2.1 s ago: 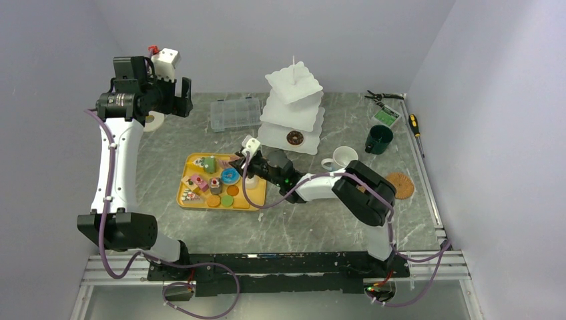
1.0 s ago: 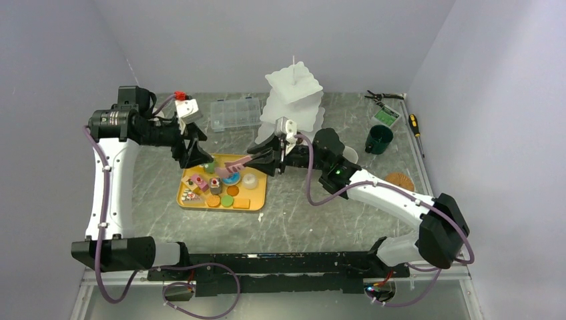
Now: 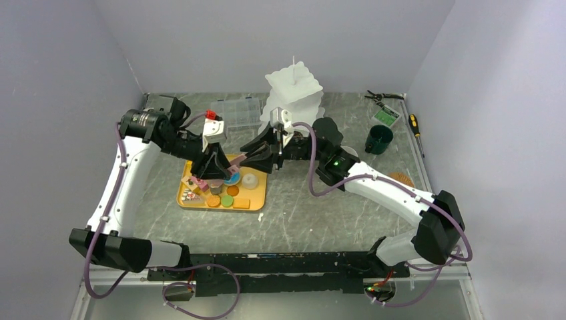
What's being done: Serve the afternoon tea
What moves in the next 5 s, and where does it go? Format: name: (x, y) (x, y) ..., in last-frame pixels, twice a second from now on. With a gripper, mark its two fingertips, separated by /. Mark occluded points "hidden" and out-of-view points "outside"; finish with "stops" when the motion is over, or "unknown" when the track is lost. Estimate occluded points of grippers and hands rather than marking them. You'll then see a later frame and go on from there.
pink-tipped metal tongs: (237, 162) (238, 160) (238, 157) (237, 157) (237, 156) (235, 159) (230, 170) (228, 170) (228, 168) (228, 165) (229, 161)
robot's left gripper: (231, 168)/(231, 177) (234, 176)/(234, 176) (237, 169)/(237, 169) (237, 172)/(237, 172) (237, 172)/(237, 172) (238, 162)/(236, 179) (240, 154)/(239, 165) (241, 161)/(241, 161) (241, 159)/(241, 159) (242, 153)/(242, 153) (243, 149)/(243, 149)
robot's right gripper: (240, 162)/(240, 150) (238, 165)/(240, 141) (263, 164)/(268, 136) (251, 146)/(256, 125) (242, 132)/(244, 121) (235, 134)/(235, 134) (228, 144)/(228, 144) (229, 142)/(229, 142) (231, 138)/(231, 138) (232, 131)/(233, 131) (234, 127)/(234, 126)

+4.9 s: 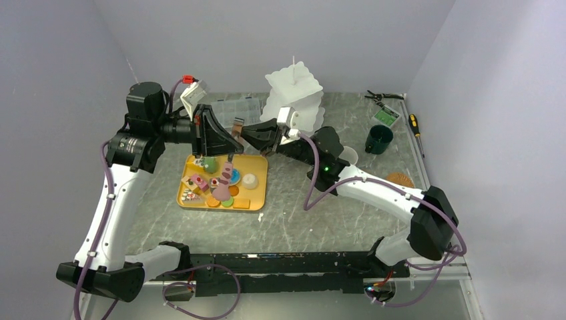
robot's left gripper: (243, 150)/(243, 150) (243, 148)/(243, 148) (242, 156)/(242, 156) (241, 160)/(241, 160) (240, 162)/(240, 162) (240, 165)/(240, 165) (240, 161)/(239, 166) (240, 154)/(240, 155) (241, 149)/(241, 149) (240, 155)/(240, 155) (238, 159)/(238, 159)
robot's right gripper: (234, 127)/(234, 127) (233, 126)/(233, 125) (232, 136)/(234, 127) (231, 140)/(233, 131) (231, 141)/(234, 131) (233, 142)/(234, 132) (230, 135)/(231, 134) (234, 126)/(234, 126) (239, 120)/(239, 120) (235, 135)/(239, 119) (224, 148)/(227, 135)

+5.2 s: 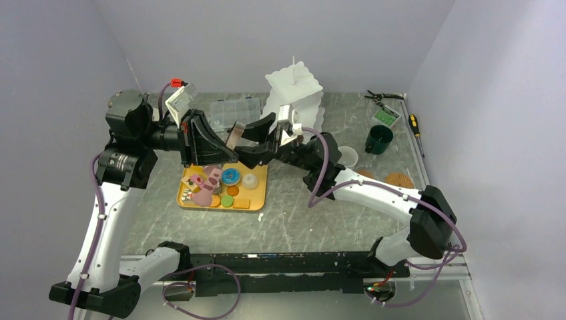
pink-tipped metal tongs: (219, 167) (218, 167) (220, 164) (223, 160) (224, 157) (219, 172) (219, 173) (219, 173) (223, 163) (242, 143) (246, 139)
robot's left gripper: (238, 159)/(238, 159) (236, 160)/(236, 160) (237, 157)/(237, 157) (239, 148)/(239, 148) (241, 144)/(241, 144) (236, 166)/(236, 166) (237, 169)/(237, 169) (237, 168)/(237, 168) (237, 158)/(235, 178) (236, 173)/(233, 190) (235, 179)/(235, 180)
robot's right gripper: (222, 149)/(226, 132) (225, 165)/(231, 142) (218, 154)/(220, 146) (226, 137)/(227, 135) (227, 131)/(228, 129) (241, 153)/(246, 123) (248, 142)/(251, 121) (226, 150)/(227, 133) (222, 139)/(222, 139) (249, 115)/(249, 115) (250, 140)/(255, 107)

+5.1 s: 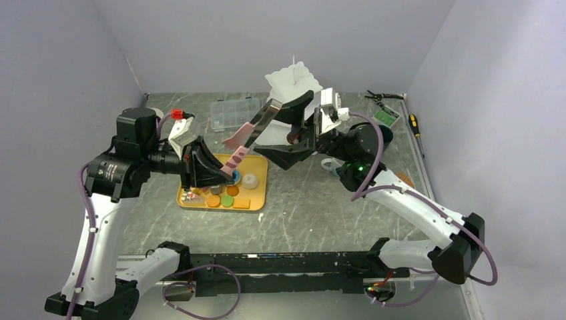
robot's left gripper: (235, 178)/(235, 179) (235, 175)/(235, 175) (235, 172)/(235, 173) (235, 170)/(235, 171) (234, 171)/(234, 172) (233, 171)/(233, 172) (232, 170)/(233, 172) (232, 171)/(232, 172) (230, 169)/(230, 170) stops
robot's right gripper: (255, 146)/(260, 111) (253, 149)/(251, 117) (247, 155)/(245, 121) (243, 164)/(239, 127) (233, 157)/(230, 124) (236, 152)/(234, 126) (237, 153)/(234, 124) (236, 154)/(233, 123) (232, 153)/(231, 125) stops

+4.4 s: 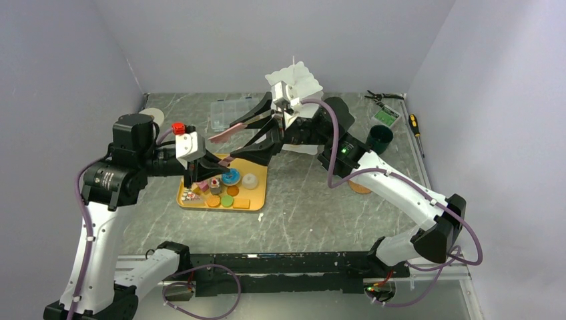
pink-tipped metal tongs: (243, 138) (242, 138) (243, 138) (247, 142) (242, 157) (236, 168) (234, 171) (233, 171) (233, 172) stops
robot's left gripper: (230, 167)/(230, 169) (232, 165)/(232, 168) (231, 157)/(232, 179) (213, 142)/(222, 176) (189, 120)/(214, 133) (180, 112)/(208, 121) stops
robot's right gripper: (230, 152)/(230, 126) (231, 149)/(232, 124) (233, 146)/(235, 127) (240, 152)/(245, 133) (230, 164)/(237, 147) (227, 167)/(237, 151) (226, 172)/(237, 155) (224, 172)/(236, 155) (224, 172)/(236, 155) (224, 174)/(236, 157) (226, 178)/(237, 161)

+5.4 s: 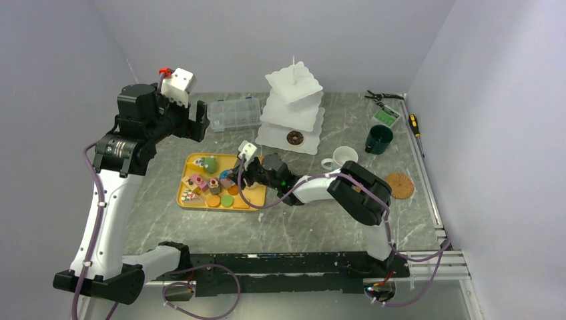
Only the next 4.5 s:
pink-tipped metal tongs: (233, 176) (262, 150) (302, 137) (321, 133) (321, 132) (318, 132) (316, 133) (302, 147) (263, 165) (253, 175)
blue frosted donut: (228, 177) (254, 151) (295, 136) (317, 132) hidden (312, 131) stops
robot's right gripper: (228, 175)/(236, 163) (254, 143)/(264, 133) (301, 134)/(313, 128) (320, 130)/(333, 127) (319, 126)/(331, 124) (313, 125)/(328, 122) (310, 127)/(328, 122) (296, 140)/(315, 131) (254, 167)/(270, 153) (244, 173)/(259, 160)

